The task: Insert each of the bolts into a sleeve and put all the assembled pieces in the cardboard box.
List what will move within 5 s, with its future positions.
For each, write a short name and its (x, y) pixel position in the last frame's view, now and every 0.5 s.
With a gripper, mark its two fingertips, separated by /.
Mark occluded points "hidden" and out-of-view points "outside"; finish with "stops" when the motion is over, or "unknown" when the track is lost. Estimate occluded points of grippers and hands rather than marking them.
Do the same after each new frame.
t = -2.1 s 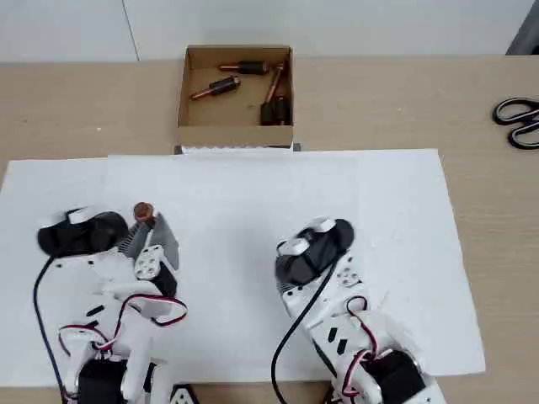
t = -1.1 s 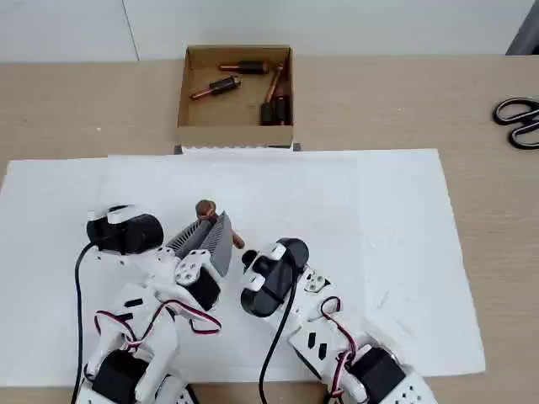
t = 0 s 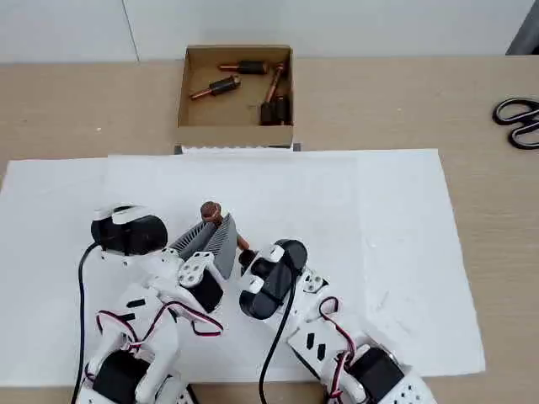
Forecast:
copper bolt: (228, 229) (228, 229) (229, 231) (233, 234) (239, 244) (244, 256) (251, 259) hidden (273, 243) (284, 233) hidden
black sleeve: (253, 263) (254, 259) (256, 257) (256, 257) hidden hidden hidden hidden (271, 241) (282, 231) hidden
left gripper: (213, 220)/(229, 215) (213, 220)/(229, 215) (214, 221)/(230, 216) (219, 224)/(235, 219) (225, 233)/(242, 230) (229, 243)/(248, 241) (229, 237)/(251, 241) (209, 227)/(231, 229) (176, 228)/(186, 228) stops
right gripper: (248, 270)/(260, 257) (248, 266)/(261, 252) (249, 264)/(263, 250) (249, 264)/(263, 250) (245, 262)/(258, 248) (241, 258)/(254, 243) (241, 255)/(254, 240) (245, 254)/(258, 239) (263, 241)/(278, 227) (274, 189)/(289, 178) (264, 116)/(279, 107)

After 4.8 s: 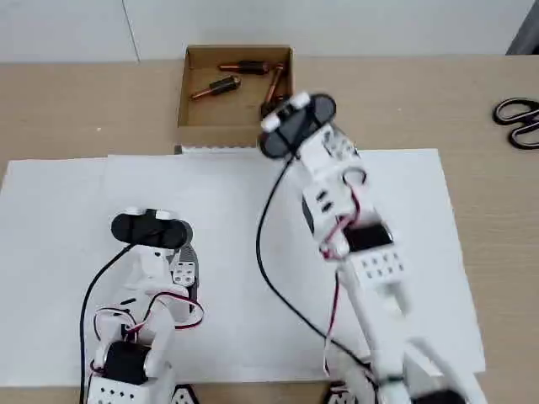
right gripper: (273, 123)/(288, 114) (252, 107)/(267, 96) (236, 93)/(250, 80) (240, 90)/(255, 69) (244, 87)/(260, 59) (291, 115)/(305, 93) (348, 150)/(360, 140) (389, 185)/(400, 184) (367, 221)/(378, 219) (353, 243)/(363, 241) (350, 245)/(360, 243)

